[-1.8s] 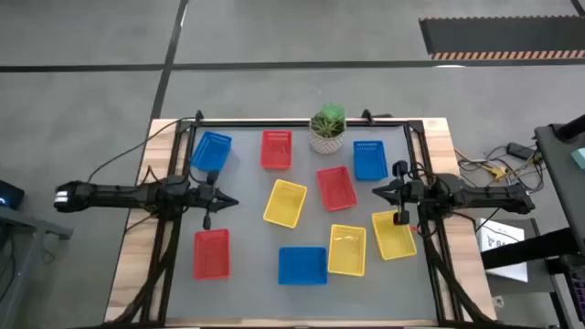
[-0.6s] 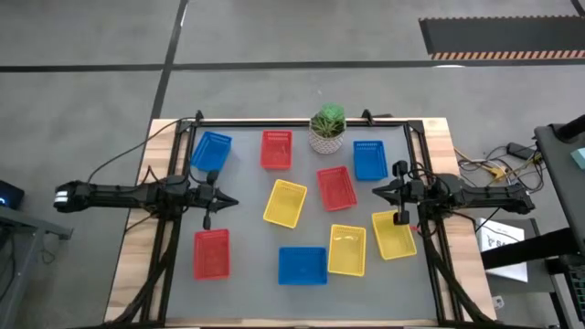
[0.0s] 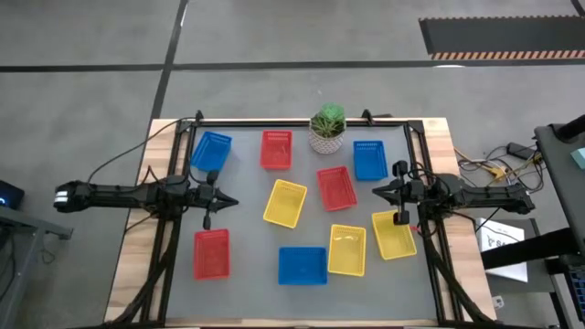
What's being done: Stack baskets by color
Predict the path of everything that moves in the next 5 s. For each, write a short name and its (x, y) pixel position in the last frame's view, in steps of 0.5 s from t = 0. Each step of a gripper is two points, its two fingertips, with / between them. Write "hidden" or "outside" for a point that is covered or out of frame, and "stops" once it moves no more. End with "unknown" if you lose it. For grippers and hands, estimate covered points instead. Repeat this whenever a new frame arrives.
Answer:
robot's left gripper: (239, 204)/(239, 204) (239, 204)/(239, 204) (239, 204)/(239, 204) (239, 190)/(239, 190) (236, 183)/(236, 183) (227, 169)/(227, 169) (248, 166)/(248, 166) (302, 207)/(302, 207) (318, 234)/(318, 234) (307, 281)/(307, 281) (309, 300)/(309, 300)

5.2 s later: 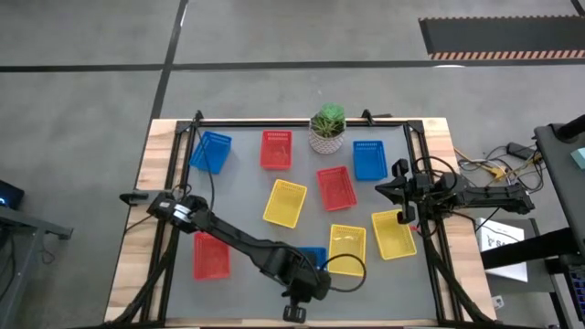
blue plastic basket: (303, 266) (303, 266) (303, 266) (303, 266) (304, 269) (305, 247) (285, 196) (240, 162) (211, 142) (206, 142) (206, 144)
robot's left gripper: (310, 296)/(310, 296) (311, 283)/(309, 293) (309, 282)/(306, 292) (310, 282)/(307, 292) (306, 287)/(306, 288) (308, 266)/(308, 266) (282, 180)/(282, 180) (244, 129)/(244, 129) (225, 140)/(225, 140) (218, 138)/(219, 138) (222, 145)/(222, 145)

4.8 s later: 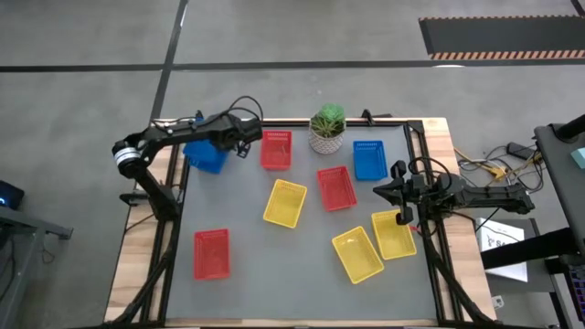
blue plastic basket: (205, 142) (207, 147) (210, 152) stops
robot's left gripper: (220, 140)/(220, 140) (222, 147)/(222, 147) (223, 147)/(226, 148) (223, 145)/(228, 149) (261, 152)/(265, 158) (273, 176)/(275, 183) (284, 176)/(285, 183) (290, 158)/(294, 163) stops

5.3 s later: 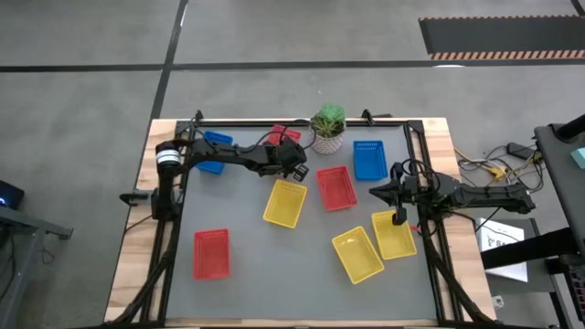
red plastic basket: (281, 145) (284, 143) (280, 138) (269, 226) (214, 291) (209, 252) stops
robot's left gripper: (290, 158)/(292, 159) (291, 156)/(291, 156) (283, 155)/(283, 155) (271, 248)/(271, 248) (206, 301)/(206, 301) (213, 259)/(213, 259) (219, 261)/(219, 261) (217, 257)/(218, 258) (217, 255)/(224, 256) (260, 235)/(265, 240) (292, 242)/(292, 244)

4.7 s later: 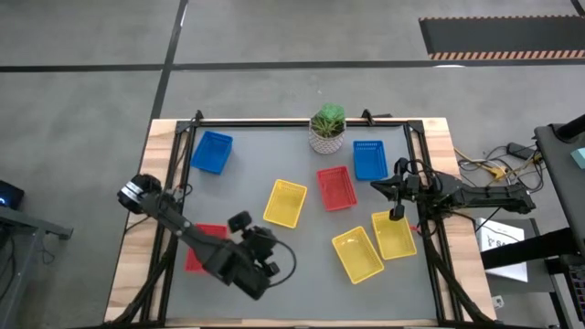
robot's left gripper: (272, 232)/(274, 236) (294, 237)/(294, 237) (286, 230)/(286, 230) (273, 221)/(273, 221) (261, 212)/(261, 212) (260, 210)/(260, 211) (261, 212)/(261, 212) (261, 211)/(261, 211) stops
robot's right gripper: (370, 184)/(370, 184) (370, 184)/(370, 184) (365, 189)/(365, 189) (354, 187)/(354, 186) (329, 186)/(329, 186) (304, 197)/(304, 197) (297, 206)/(297, 206) (287, 222)/(287, 214) (279, 228)/(280, 214) (269, 227)/(270, 214) (273, 222)/(273, 221)

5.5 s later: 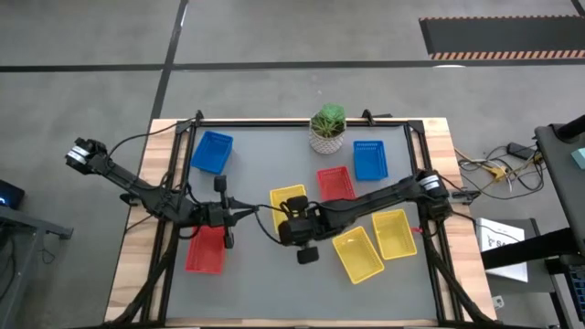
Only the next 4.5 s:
yellow plastic basket: (291, 210) (318, 229) (346, 249) (356, 249) stops
robot's right gripper: (290, 229)/(290, 229) (325, 243)/(325, 243) (358, 276)/(358, 276) (365, 275)/(365, 275) (362, 276)/(361, 274) (361, 281)/(358, 273) (350, 265)/(350, 265) (335, 255)/(335, 255) (336, 209)/(336, 209) (341, 200)/(341, 200)

